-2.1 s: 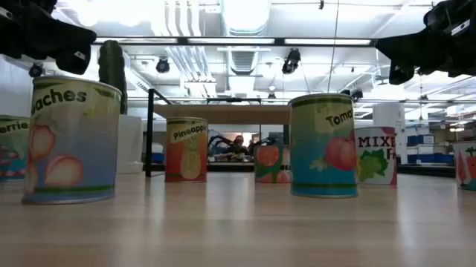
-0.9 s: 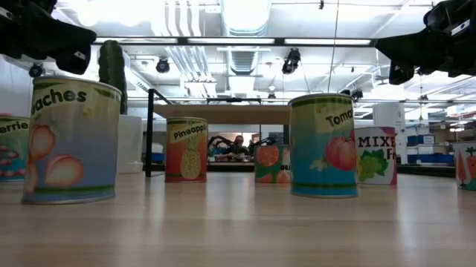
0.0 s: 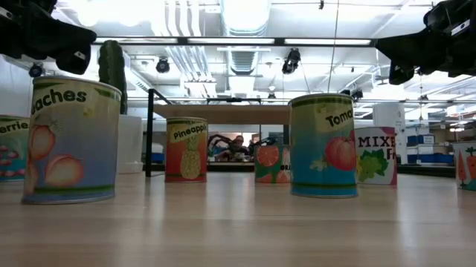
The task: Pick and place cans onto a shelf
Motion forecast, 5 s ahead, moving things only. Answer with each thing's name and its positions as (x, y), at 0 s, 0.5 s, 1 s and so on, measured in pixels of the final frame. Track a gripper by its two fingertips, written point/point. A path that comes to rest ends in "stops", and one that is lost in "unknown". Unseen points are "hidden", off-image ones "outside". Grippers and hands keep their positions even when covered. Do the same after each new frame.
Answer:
robot's left gripper: (94, 38)/(94, 38) (94, 38)/(94, 38) (94, 38)/(94, 38) (94, 38)/(94, 38) (94, 38)/(94, 38) outside outside outside outside outside outside
robot's right gripper: (371, 61)/(371, 61) (371, 61)/(371, 61) (371, 61)/(371, 61) (371, 61)/(371, 61) (371, 61)/(371, 61) (366, 54)/(366, 54) (360, 36)/(360, 36) (335, 19)/(335, 20) (332, 12)/(332, 12) (344, 43)/(344, 43) (359, 58)/(359, 58)

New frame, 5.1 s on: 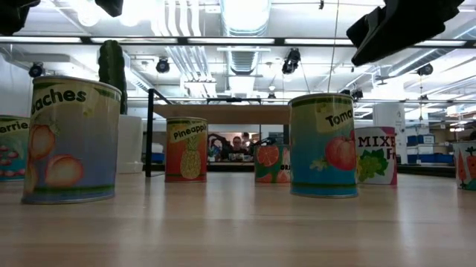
tomato can: (323, 145) (323, 145) (321, 145) (319, 145) (315, 141) (304, 119) (287, 82) (262, 41) (250, 56) (238, 71) (229, 78)
robot's left gripper: outside outside outside outside outside outside outside outside (160, 18)/(160, 18) (170, 30)/(170, 30) (170, 28)/(170, 28)
robot's right gripper: (359, 62)/(359, 62) (346, 51)/(336, 61) (338, 49)/(318, 70) (350, 105)/(321, 110) (336, 125)/(314, 128) (323, 118)/(305, 121) (306, 35)/(292, 60) (262, 8)/(261, 26) (249, 47)/(254, 55) (241, 62)/(247, 67) (230, 66)/(236, 70)

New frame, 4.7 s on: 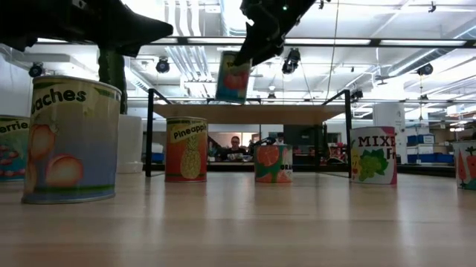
tomato can: (234, 77) (226, 78) (223, 79) (222, 79) (222, 79) (222, 79) (222, 79) (221, 79) (217, 80) (213, 81) (209, 85)
robot's left gripper: (170, 28)/(170, 28) (170, 28)/(170, 28) (170, 28)/(170, 28) outside outside outside outside outside outside outside outside
robot's right gripper: (236, 64)/(242, 68) (228, 68)/(235, 71) (228, 62)/(236, 66) (257, 34)/(259, 39) (279, 46)/(279, 49) (273, 66)/(273, 66) (253, 73)/(253, 73) (237, 79)/(237, 79) (234, 79)/(234, 79) (219, 88)/(219, 88) (221, 88)/(221, 88)

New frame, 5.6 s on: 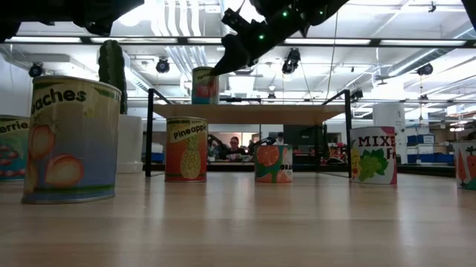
tomato can: (205, 88) (205, 88) (198, 91) (197, 93) stops
robot's left gripper: outside outside outside outside outside outside outside (202, 18)/(202, 18) (201, 62)/(201, 62) (199, 77)/(199, 77) (197, 79)/(197, 79)
robot's right gripper: (213, 73)/(213, 73) (215, 87)/(215, 87) (203, 92)/(203, 92) (205, 89)/(205, 89) (200, 81)/(200, 81) (223, 42)/(223, 42) (276, 18)/(276, 18) (307, 9)/(307, 9) (309, 15)/(309, 15) stops

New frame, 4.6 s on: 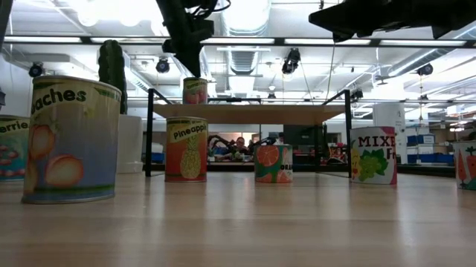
robot's left gripper: (198, 78)/(198, 78) (197, 79)/(197, 79) (196, 71)/(196, 71) (197, 85)/(197, 85) (194, 86)/(194, 86) (193, 85)/(193, 85) (202, 59)/(202, 59) outside outside outside outside
robot's right gripper: (309, 18)/(309, 18) (309, 18)/(309, 18) (309, 18)/(309, 18) (309, 22)/(309, 22) (309, 24)/(309, 24) (309, 24)/(309, 24) (309, 24)/(309, 24) (310, 39)/(310, 39) (321, 12)/(321, 12) (296, 29)/(296, 29) (260, 31)/(260, 31)

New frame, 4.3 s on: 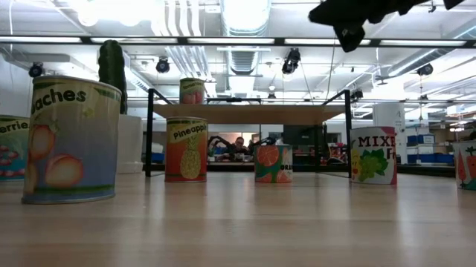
peaches can: (73, 139) (73, 139) (73, 139) (73, 139) (73, 139) (73, 139) (74, 139) (75, 139) (91, 107) (146, 60) (199, 48)
robot's right gripper: (309, 18)/(309, 18) (278, 33)/(278, 33) (225, 32)/(225, 32) (154, 31)/(154, 31) (117, 54)/(117, 54) (107, 45)/(113, 54) (85, 65)/(107, 88) (82, 106)/(105, 120) (85, 98)/(99, 112) outside/(165, 15) (207, 48)/(210, 55)

